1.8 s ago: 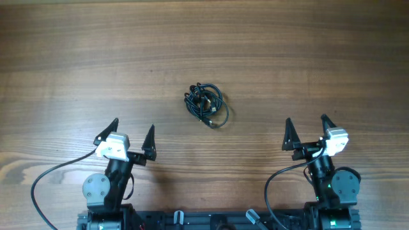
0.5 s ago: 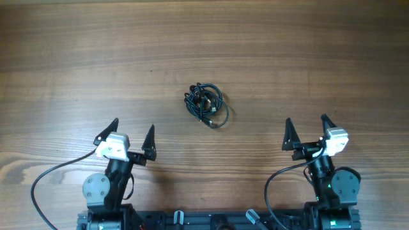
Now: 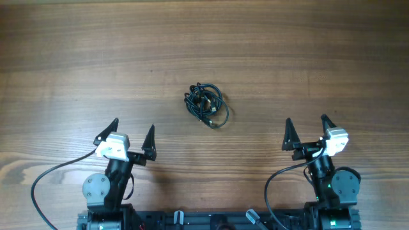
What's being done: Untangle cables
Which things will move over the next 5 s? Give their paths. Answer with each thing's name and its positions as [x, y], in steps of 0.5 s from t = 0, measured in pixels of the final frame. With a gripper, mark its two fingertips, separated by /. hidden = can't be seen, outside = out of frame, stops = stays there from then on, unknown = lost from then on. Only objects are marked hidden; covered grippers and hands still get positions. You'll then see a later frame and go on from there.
robot's left gripper: [118, 119]/[152, 126] [118, 119]/[152, 126] [118, 119]/[152, 126] [118, 119]/[152, 126] [118, 119]/[152, 126] [118, 119]/[152, 126] [118, 119]/[152, 126] [118, 119]/[152, 126] [118, 119]/[152, 126] [118, 117]/[152, 124] [121, 105]/[156, 120]
robot's right gripper: [289, 120]/[321, 116] [289, 120]/[321, 116] [289, 120]/[321, 116] [289, 120]/[321, 116] [289, 120]/[321, 116] [289, 120]/[321, 116] [289, 120]/[321, 116] [291, 118]/[321, 117] [274, 128]/[303, 115] [269, 109]/[297, 96] [270, 98]/[299, 82]

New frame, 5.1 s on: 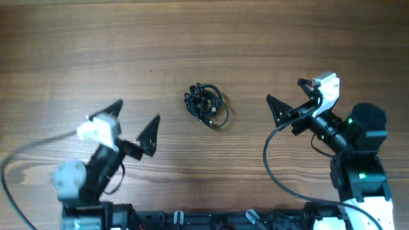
black cable bundle: [205, 103] [205, 103] [205, 103] [205, 103] [206, 104] [215, 103] [223, 82] [236, 83] [237, 72] [233, 71] [228, 73]
robot's left gripper: [122, 99]/[156, 113] [149, 70]/[176, 73] [180, 89]/[203, 89] [179, 94]/[202, 93] [183, 96]/[206, 95] [196, 98]/[208, 99] [202, 81]/[205, 79] [221, 82]/[224, 82] [220, 69]/[223, 68] [212, 73]/[216, 72] [208, 74]/[212, 73]
robot's right gripper: [269, 97]/[298, 80] [271, 75]/[299, 62] [268, 75]/[294, 72] [269, 80]/[295, 78] [269, 80]/[296, 79] [270, 79]/[297, 78] [269, 74]/[294, 75] [259, 76]/[281, 74] [259, 76]/[266, 75] [283, 57]/[283, 57] [288, 57]/[312, 63]

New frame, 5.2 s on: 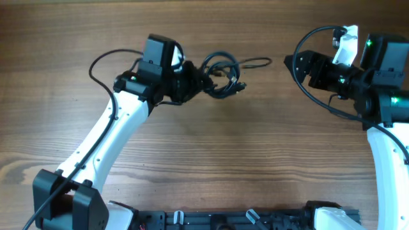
black cable bundle: [226, 74] [220, 115] [220, 115] [220, 114] [220, 112] [222, 109] [233, 66] [243, 51] [240, 58] [248, 56] [254, 96]
robot's left gripper: [207, 84]/[210, 81] [191, 124]/[218, 113] [205, 104]/[227, 112] [200, 90]/[216, 99] [204, 94]/[217, 101] [209, 101]/[209, 101] [226, 53]/[226, 52] [237, 44]/[237, 44] [234, 49]/[234, 49] [211, 60]/[212, 60] [208, 77]/[218, 76]
robot's right gripper: [286, 59]/[311, 66] [287, 65]/[312, 73] [287, 66]/[312, 74] [287, 67]/[313, 75] [287, 67]/[314, 75] [287, 67]/[315, 75] [280, 68]/[302, 75] [259, 62]/[268, 68] [251, 69]/[251, 69] [284, 56]/[284, 56] [264, 90]/[265, 90]

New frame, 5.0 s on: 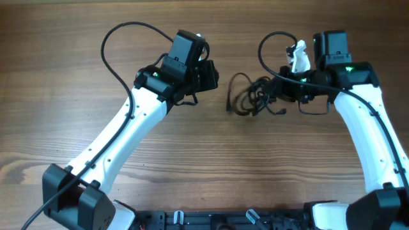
black cable bundle: [254, 96] [247, 107] [247, 107] [247, 96] [246, 76] [243, 74] [240, 72] [244, 67] [245, 73] [241, 80] [236, 84]
robot's left gripper: [208, 77]/[218, 76] [221, 82]/[234, 81] [250, 119]/[265, 119] [258, 116]/[258, 116] [241, 78]/[241, 77] [241, 68]/[241, 68] [241, 72]/[241, 72] [243, 78]/[243, 78] [244, 76]/[244, 76] [241, 79]/[241, 78] [242, 80]/[242, 79]
robot's right gripper: [264, 90]/[265, 90] [271, 68]/[285, 79] [288, 65]/[301, 79] [288, 66]/[302, 80] [275, 62]/[281, 70] [251, 70]/[257, 77] [244, 68]/[250, 70] [297, 51]/[297, 51] [298, 63]/[300, 66] [260, 72]/[273, 64] [250, 70]/[254, 65]

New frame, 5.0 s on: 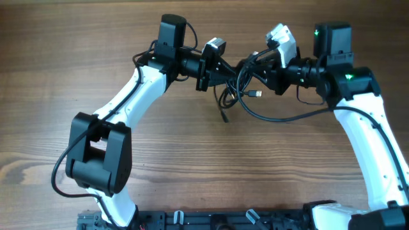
black cable bundle: [236, 84] [249, 80] [238, 92] [228, 104] [223, 107] [219, 107] [214, 107] [210, 107] [217, 106] [221, 103] [225, 94]
robot's left gripper: [242, 80]/[242, 79] [247, 79]/[247, 79] [236, 73]/[238, 69] [230, 102]/[236, 99] [220, 92]/[233, 92] [221, 115]/[228, 116] [215, 114]/[228, 119] [215, 109]/[215, 109] [225, 97]/[225, 97] stops
robot's right gripper: [250, 70]/[254, 65] [272, 54]/[273, 55] [292, 59]/[293, 59] [290, 66]/[292, 67] [291, 66]/[293, 67] [290, 66]/[292, 67] [284, 66]/[286, 67] [284, 66]/[287, 67] [262, 72]/[265, 71] [233, 94]/[244, 83] [241, 69]/[242, 69]

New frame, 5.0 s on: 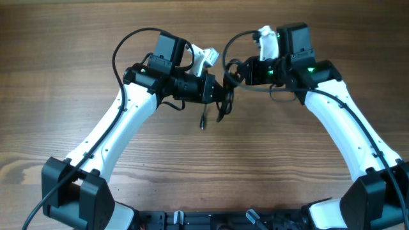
black cable bundle: [225, 94] [253, 91] [248, 85] [241, 90] [233, 94] [225, 96] [216, 99] [219, 100] [224, 90] [219, 79] [216, 71]
robot's left gripper: [227, 96]/[227, 96] [226, 102]/[226, 102] [190, 79]/[197, 79] [228, 58]/[235, 63] [240, 59]/[246, 67] [253, 48]/[254, 48] [214, 81]/[214, 81] [225, 81]/[225, 81] [219, 79]/[219, 79] [200, 79]/[201, 79] [140, 64]/[140, 64]
robot's right gripper: [241, 69]/[242, 69] [278, 65]/[279, 66] [260, 65]/[261, 65] [244, 71]/[244, 71] [246, 66]/[246, 65] [252, 46]/[252, 46] [249, 69]/[265, 68] [226, 72]/[243, 67] [246, 67]/[247, 67] [270, 52]/[270, 52] [305, 61]/[306, 61]

